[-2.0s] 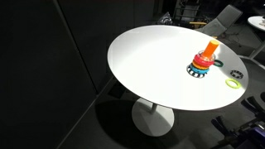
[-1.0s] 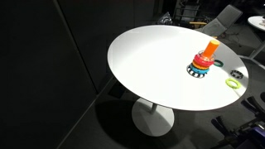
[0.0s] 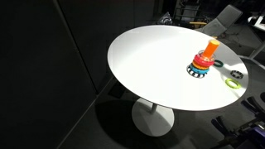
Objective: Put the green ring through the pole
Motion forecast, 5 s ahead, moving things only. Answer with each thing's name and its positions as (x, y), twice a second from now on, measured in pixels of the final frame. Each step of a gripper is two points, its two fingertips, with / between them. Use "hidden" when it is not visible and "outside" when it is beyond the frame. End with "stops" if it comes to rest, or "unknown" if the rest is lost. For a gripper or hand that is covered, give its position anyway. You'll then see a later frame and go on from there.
gripper: (263, 24)/(252, 25) (258, 30)/(247, 32) (249, 41)/(238, 45) (240, 49)/(229, 54) (235, 54)/(224, 59) (232, 57)/(222, 62) (229, 57)/(219, 62) (225, 57)/(215, 62) (222, 59)/(212, 63) stops

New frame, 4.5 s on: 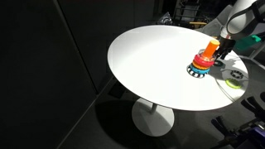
dark green ring: (218, 63) (218, 63) (218, 63) (217, 60) (217, 49) (210, 40) (204, 35) (203, 33) (207, 33) (210, 36) (213, 39)
gripper: (222, 59)/(212, 64) (222, 60)/(212, 64) (220, 61)/(211, 65) (220, 59)/(212, 61) (219, 47)/(211, 50) (213, 38)/(205, 41) (205, 33)/(197, 36) (204, 30)/(197, 33) (209, 33)/(202, 35) (213, 38)/(206, 40) (214, 40)/(207, 42)

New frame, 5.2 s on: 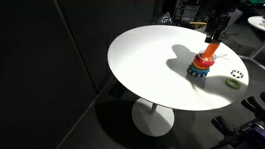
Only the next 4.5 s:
dark green ring: (214, 40) (216, 42) (219, 42) (219, 43) (219, 44) (216, 49) (213, 53) (212, 55) stops
gripper: (215, 41)/(208, 43) (217, 42)/(210, 45) (221, 42)/(214, 46) (219, 40)/(212, 44) (222, 41)/(212, 47) (222, 43)/(212, 48) (220, 43)/(210, 47) (225, 43)/(215, 46) (233, 32)/(222, 36) (241, 18)/(228, 23)

